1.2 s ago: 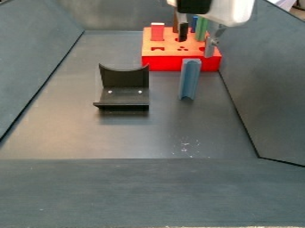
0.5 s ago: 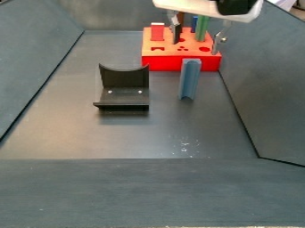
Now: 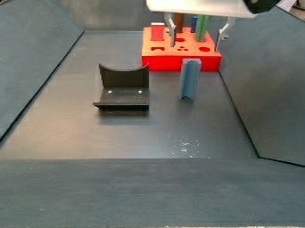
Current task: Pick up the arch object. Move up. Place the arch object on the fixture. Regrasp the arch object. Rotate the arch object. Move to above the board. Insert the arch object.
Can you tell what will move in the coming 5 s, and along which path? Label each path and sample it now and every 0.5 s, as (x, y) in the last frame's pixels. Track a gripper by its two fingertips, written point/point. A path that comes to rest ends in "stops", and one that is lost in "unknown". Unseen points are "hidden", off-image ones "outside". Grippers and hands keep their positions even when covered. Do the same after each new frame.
blue arch-shaped peg: (190, 79) (190, 79) (190, 79) (194, 68) (198, 57) (203, 42) (211, 19) (221, 3) hidden hidden hidden
gripper: (175, 45)/(212, 50) (175, 47)/(212, 48) (174, 64)/(209, 64) (182, 75)/(197, 75) (187, 59)/(202, 59) (192, 37)/(210, 38) (201, 9)/(220, 10) outside outside outside outside

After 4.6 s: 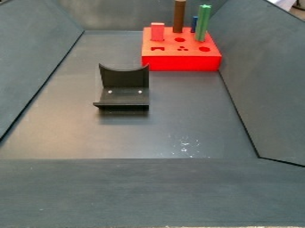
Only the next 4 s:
blue arch-shaped peg: hidden hidden hidden (170, 1) (161, 9) (158, 20) (159, 27) (158, 29) (157, 31)
gripper: outside outside outside outside (152, 6)/(165, 7) (152, 18)/(165, 18) (152, 25)/(165, 25) (152, 28)/(165, 28) (150, 28)/(163, 28)

